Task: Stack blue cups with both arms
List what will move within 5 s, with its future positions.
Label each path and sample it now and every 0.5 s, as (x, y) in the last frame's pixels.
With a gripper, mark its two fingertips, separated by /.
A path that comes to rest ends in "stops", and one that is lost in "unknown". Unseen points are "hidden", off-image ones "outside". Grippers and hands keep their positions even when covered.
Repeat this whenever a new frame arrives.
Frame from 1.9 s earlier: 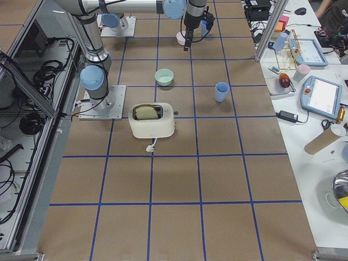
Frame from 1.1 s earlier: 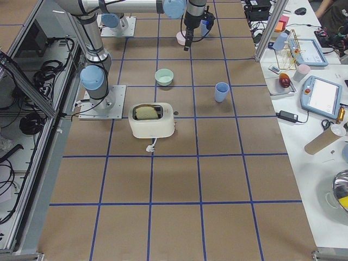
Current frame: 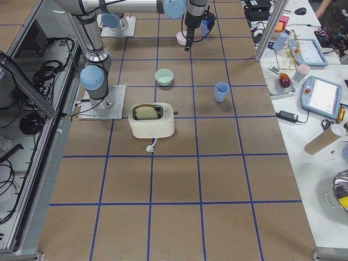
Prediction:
blue cup: (221, 92) (221, 92) (221, 92) (221, 92) (221, 92) (221, 92) (220, 92) (220, 92) (217, 85) (214, 77) (214, 75)
robot's left gripper: outside outside outside outside outside outside outside outside outside (203, 8)/(202, 15) (206, 20)/(205, 27)
robot's right gripper: (188, 40)/(187, 51) (190, 40)/(189, 51) (202, 57)/(200, 68) (221, 73)/(220, 85) (225, 85)/(224, 96) (222, 89)/(221, 100) (221, 90)/(220, 101) (220, 96)/(220, 98) (219, 89)/(219, 90) (214, 78)/(214, 78) (214, 77)/(214, 78)

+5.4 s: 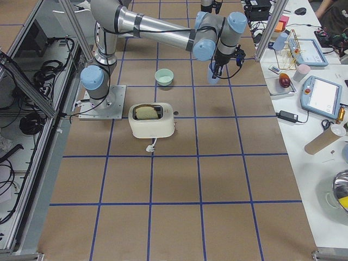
blue cup: (214, 75) (214, 75) (214, 75) (214, 73) (214, 68) (214, 63) (206, 44) (203, 41) (201, 41) stops
robot's left gripper: (207, 26)/(206, 29) (209, 29)/(209, 29) (208, 38)/(208, 38) (199, 53)/(199, 53) (202, 41)/(200, 47) (198, 6)/(198, 13) outside outside stops
robot's right gripper: (214, 77)/(214, 78) (214, 78)/(214, 78) (214, 78)/(214, 78) (214, 78)/(214, 78) (215, 77)/(215, 77) (214, 65)/(214, 66) (206, 45)/(206, 45) (200, 39)/(200, 40) (201, 41)/(201, 42) stops

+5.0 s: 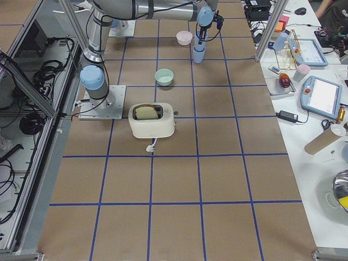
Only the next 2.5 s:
robot's right gripper: (200, 43)/(200, 44) (201, 41)/(200, 45) (210, 35)/(210, 46) (211, 44)/(210, 56) (197, 43)/(197, 54) (192, 41)/(191, 52)

